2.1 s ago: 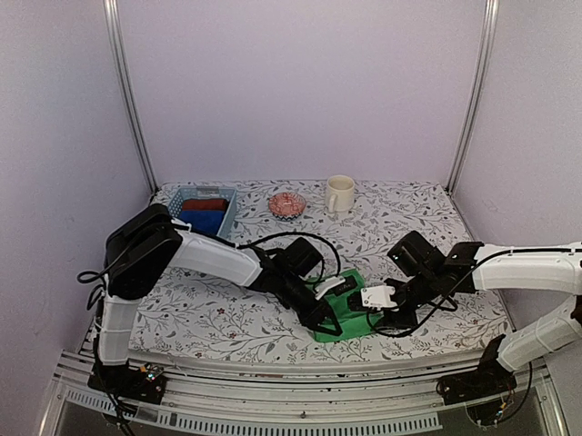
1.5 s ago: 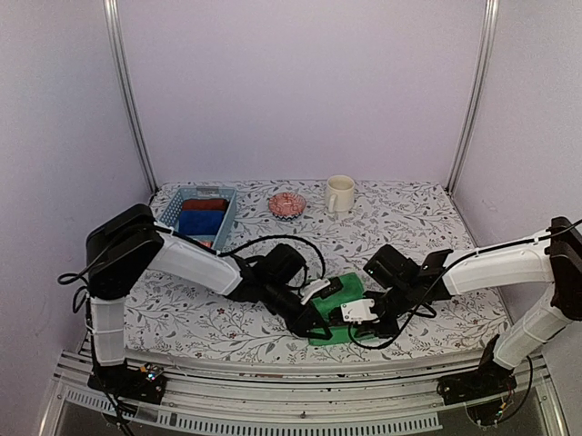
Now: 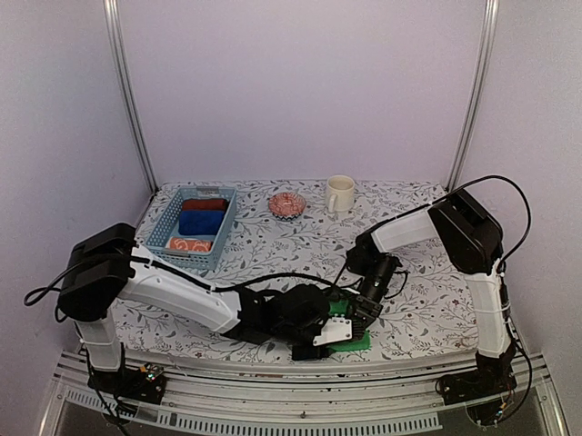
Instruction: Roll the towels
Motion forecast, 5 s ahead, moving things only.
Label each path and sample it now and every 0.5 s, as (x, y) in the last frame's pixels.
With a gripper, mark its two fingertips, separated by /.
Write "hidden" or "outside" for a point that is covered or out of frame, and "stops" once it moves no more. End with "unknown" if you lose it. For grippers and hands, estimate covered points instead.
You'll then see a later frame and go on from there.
green towel: (342, 322) (345, 320) (342, 317) (336, 317) (330, 317) (331, 319) (331, 318) (335, 318) (341, 321) stops
robot's left gripper: (333, 333)/(333, 352) (337, 337)/(337, 344) (338, 329)/(340, 332) (337, 328)/(338, 330) (308, 310)/(321, 329) (252, 252)/(277, 271) (316, 293)/(322, 325) (334, 321)/(334, 340) (340, 331)/(340, 339) (351, 328)/(351, 332) (347, 326)/(348, 328)
robot's right gripper: (348, 341)/(348, 341) (365, 312)/(362, 305) (379, 325)/(376, 309) (354, 340)/(351, 323) (345, 340)/(344, 335) (345, 334)/(344, 331) (345, 332)/(344, 331) (345, 333)/(345, 332) (363, 300)/(360, 294) (399, 270)/(397, 251) (374, 339)/(368, 315)

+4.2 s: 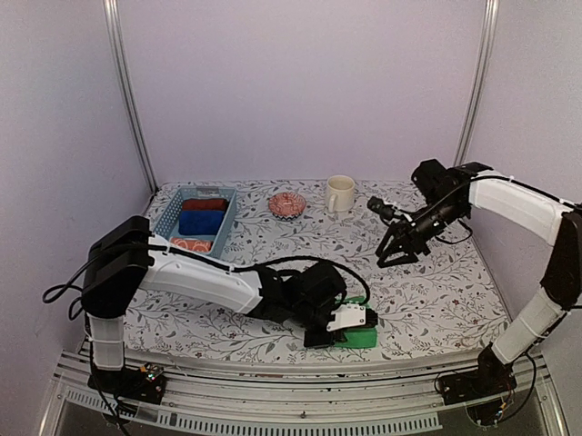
green towel: (345, 324) (346, 320) (344, 320) (338, 321) (333, 321) (333, 320) (336, 324) (340, 325) (338, 323) (335, 320) (329, 320)
robot's left gripper: (344, 333)/(343, 340) (348, 326)/(349, 329) (346, 326)/(347, 328) (334, 321)/(338, 329) (288, 305)/(296, 321) (311, 313)/(316, 339) (338, 318)/(339, 337) (340, 324)/(340, 334) (340, 319)/(341, 325) (340, 317)/(341, 322) (338, 314)/(340, 320)
robot's right gripper: (379, 265)/(377, 255) (391, 300)/(388, 283) (366, 343)/(360, 319) (354, 336)/(351, 323) (349, 333)/(347, 324) (347, 328)/(345, 324) (348, 332)/(346, 329) (364, 315)/(359, 302) (382, 328)/(380, 309) (360, 332)/(356, 311) (353, 329)/(350, 310)

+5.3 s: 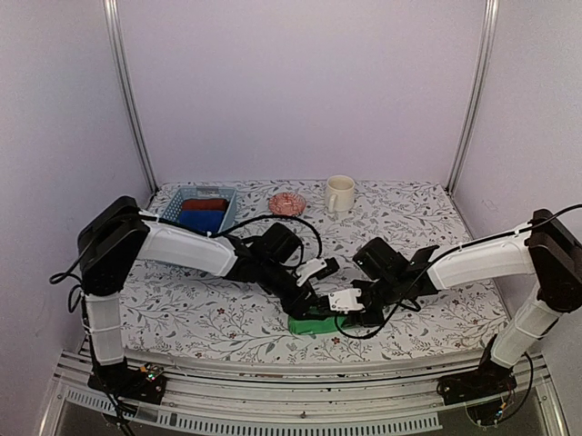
green towel: (323, 321) (319, 324) (316, 327) (316, 326) (319, 320) (318, 309) (308, 282) (253, 225) (198, 204) (197, 209) (198, 216)
robot's left gripper: (318, 304)/(324, 317) (283, 303)/(293, 320) (287, 319)/(297, 341) (317, 324)/(319, 350) (319, 315)/(319, 337) (324, 314)/(324, 320) (302, 276)/(304, 283) (247, 220)/(249, 226) (188, 202)/(191, 207) (187, 212)/(189, 217) (192, 214)/(194, 220)
robot's right gripper: (344, 328)/(341, 314) (338, 331)/(335, 321) (337, 333)/(335, 325) (336, 331)/(335, 326) (337, 329)/(336, 325) (347, 320)/(346, 316) (386, 284)/(382, 276) (382, 293)/(376, 283) (380, 292)/(376, 279) (380, 296)/(377, 284) (379, 298)/(376, 287)

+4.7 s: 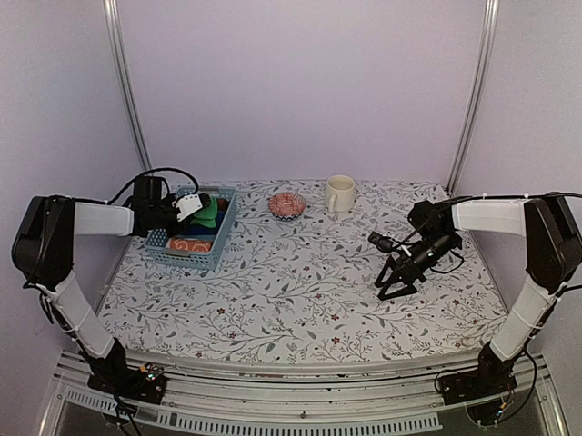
green towel: (198, 213) (198, 219) (200, 225) (200, 226) (200, 227) (199, 229) (198, 230) stops
robot's left gripper: (191, 211)/(193, 216) (192, 217)/(194, 223) (193, 225)/(195, 231) (193, 223)/(197, 235) (194, 215)/(199, 231) (197, 224)/(202, 240) (195, 219)/(201, 236) (207, 208)/(207, 208) (214, 227)/(214, 227) (210, 237)/(210, 237) (199, 228)/(199, 228)

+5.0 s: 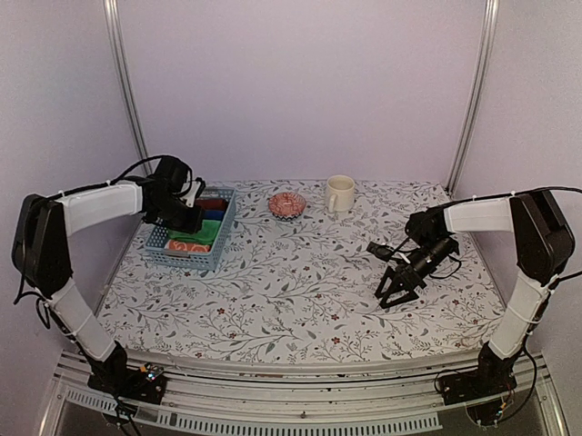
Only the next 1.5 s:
robot's left gripper: (200, 228)/(200, 228) (192, 248)/(192, 248) (182, 226)/(182, 226) (159, 169)/(183, 171)
robot's right gripper: (382, 306)/(377, 297) (382, 306)/(377, 297) (385, 290)/(381, 275) (413, 176)/(434, 159)

